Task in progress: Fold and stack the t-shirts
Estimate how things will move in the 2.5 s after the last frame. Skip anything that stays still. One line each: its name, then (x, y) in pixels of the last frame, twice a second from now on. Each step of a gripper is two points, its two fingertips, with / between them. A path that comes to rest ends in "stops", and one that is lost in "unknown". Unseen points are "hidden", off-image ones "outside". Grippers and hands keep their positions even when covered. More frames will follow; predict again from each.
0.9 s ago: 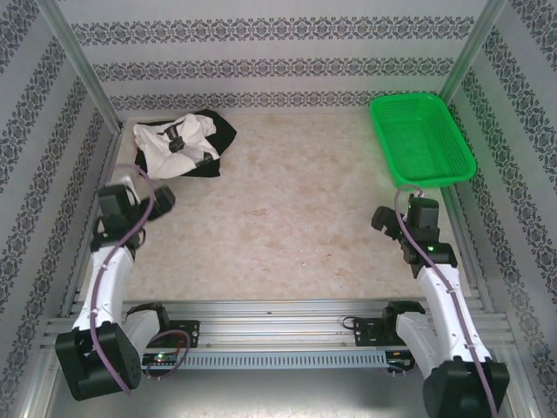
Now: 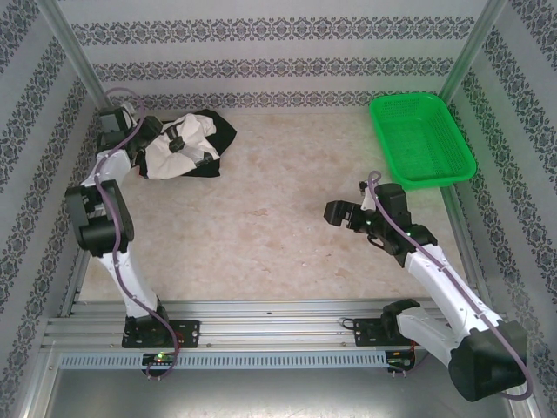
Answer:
robot's left gripper: (152, 129)/(158, 123) (139, 144)/(145, 137) (128, 164)/(134, 150) (145, 201)/(165, 186) (162, 213)/(189, 209) (161, 194)/(191, 192)
robot's right gripper: (328, 209)/(352, 214) (319, 209)/(345, 214) (318, 204)/(345, 208) (378, 215)/(407, 226) (372, 201)/(401, 206) (363, 190)/(393, 192)

